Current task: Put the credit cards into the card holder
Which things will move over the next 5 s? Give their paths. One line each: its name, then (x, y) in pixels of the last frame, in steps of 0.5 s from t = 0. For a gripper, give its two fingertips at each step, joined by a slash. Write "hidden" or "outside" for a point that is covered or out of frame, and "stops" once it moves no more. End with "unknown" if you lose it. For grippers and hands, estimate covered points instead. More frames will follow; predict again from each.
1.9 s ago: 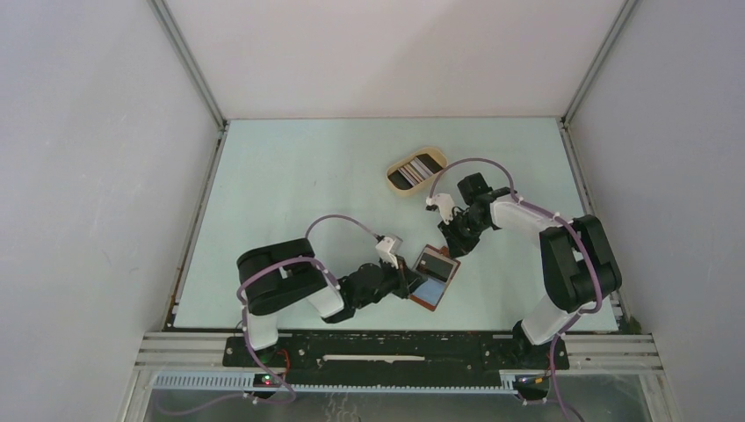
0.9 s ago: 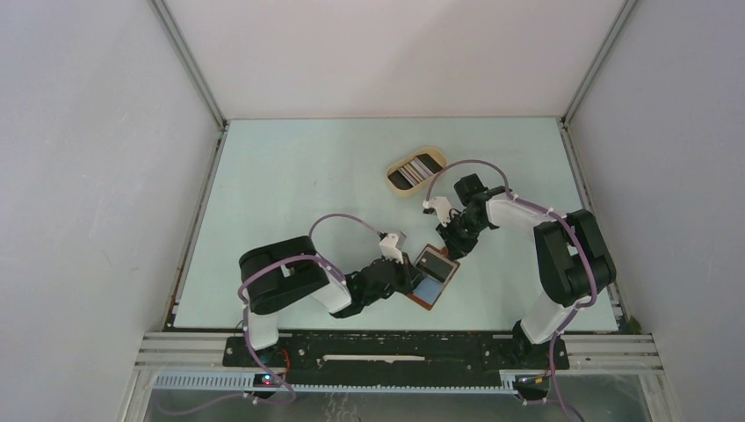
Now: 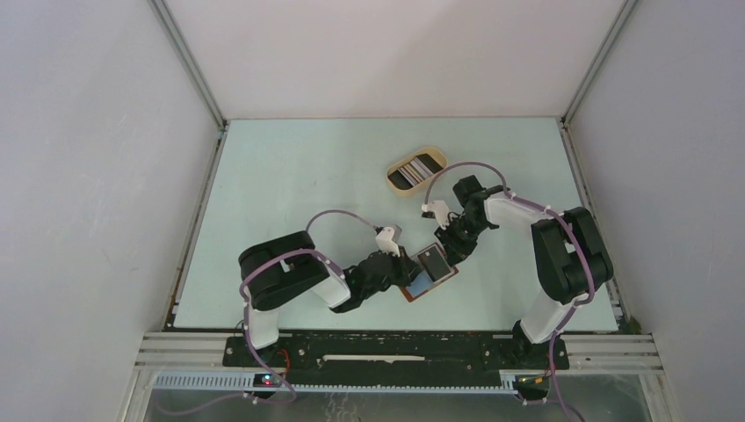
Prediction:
robot's left gripper: (422, 266)/(422, 266) (413, 265)/(415, 265) (393, 237)/(416, 251) (389, 242)/(410, 258) (391, 241)/(411, 256) (392, 241)/(412, 256) (394, 242)/(411, 256) (398, 248)/(407, 255) (398, 247)/(407, 254) (390, 251)/(400, 255) (360, 246)/(384, 253)
robot's right gripper: (449, 264)/(450, 263) (454, 253)/(456, 249) (455, 257)/(448, 232) (449, 263)/(441, 245) (448, 261)/(443, 250) (446, 259)/(443, 252) (446, 255)/(445, 252) (447, 254)/(446, 248) (451, 254)/(450, 244) (447, 239)/(447, 229) (441, 250)/(442, 242)

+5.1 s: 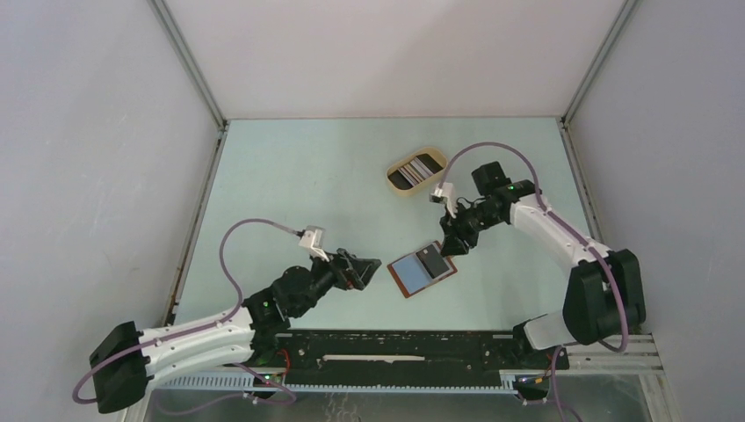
robot's left gripper: (356, 256)/(378, 260) (370, 282)/(387, 279) (385, 284)/(401, 278) (394, 282)/(408, 273) (399, 276)/(412, 269) (406, 269)/(417, 265) (419, 257)/(428, 254) (419, 253)/(427, 252) (420, 249)/(428, 250) stops
robot's right gripper: (440, 254)/(443, 247) (446, 264)/(450, 260) (448, 265)/(453, 261) (448, 266)/(452, 262) (448, 266)/(452, 262) (448, 267)/(452, 263) (444, 267)/(448, 264) (447, 257)/(452, 252) (458, 263)/(452, 242) (448, 265)/(441, 247) (445, 259)/(443, 253)

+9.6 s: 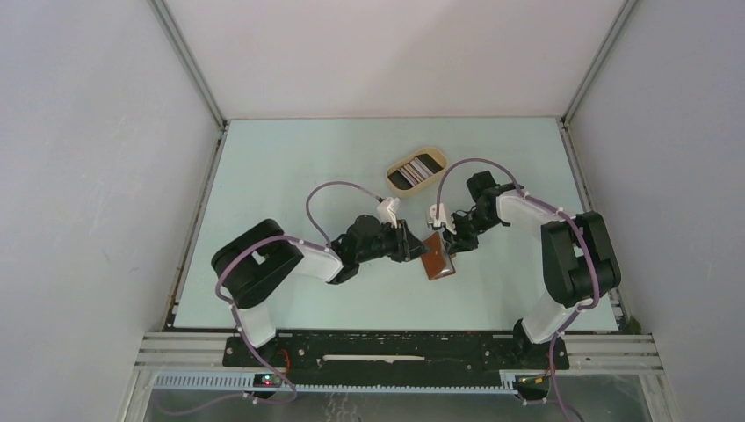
robot's left gripper: (426, 248)/(429, 249) (436, 247)/(441, 248) (439, 251)/(442, 251) (440, 250)/(442, 250) (442, 250)/(444, 250) (442, 250)/(444, 250) (442, 250)/(443, 250) (437, 253)/(439, 254) (421, 237)/(424, 238) (390, 211)/(411, 223) (398, 225)/(414, 236)
robot's right gripper: (447, 251)/(447, 249) (447, 251)/(447, 249) (451, 248)/(450, 246) (455, 245)/(455, 242) (456, 242)/(457, 238) (456, 233)/(456, 225) (454, 253)/(454, 253) (458, 254)/(458, 254) (455, 239)/(458, 232) (449, 242)/(456, 232) (448, 247)/(456, 238)

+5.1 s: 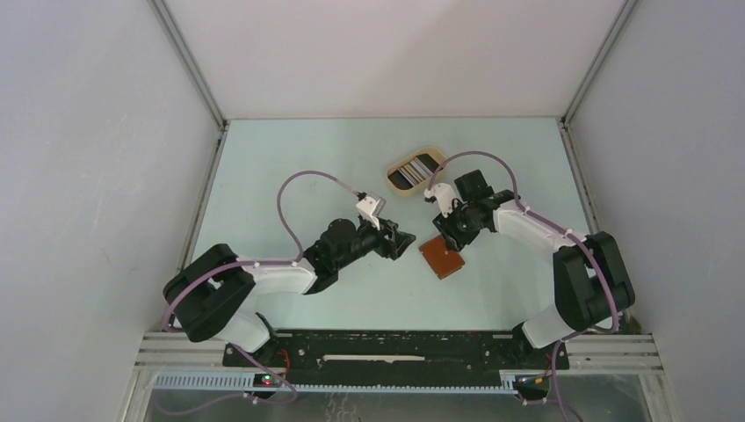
robot's left gripper: (398, 225)/(414, 236) (399, 227)/(415, 238) (401, 231)/(415, 241) (424, 237)/(427, 239) (437, 243)/(437, 243) (437, 247)/(437, 247) stops
robot's right gripper: (448, 247)/(456, 239) (451, 243)/(451, 243) (450, 241)/(450, 241) (451, 242)/(451, 242) (452, 242)/(452, 242) (454, 240)/(454, 240) (451, 243)/(451, 243) (449, 250)/(449, 250) (446, 252)/(446, 252) stops

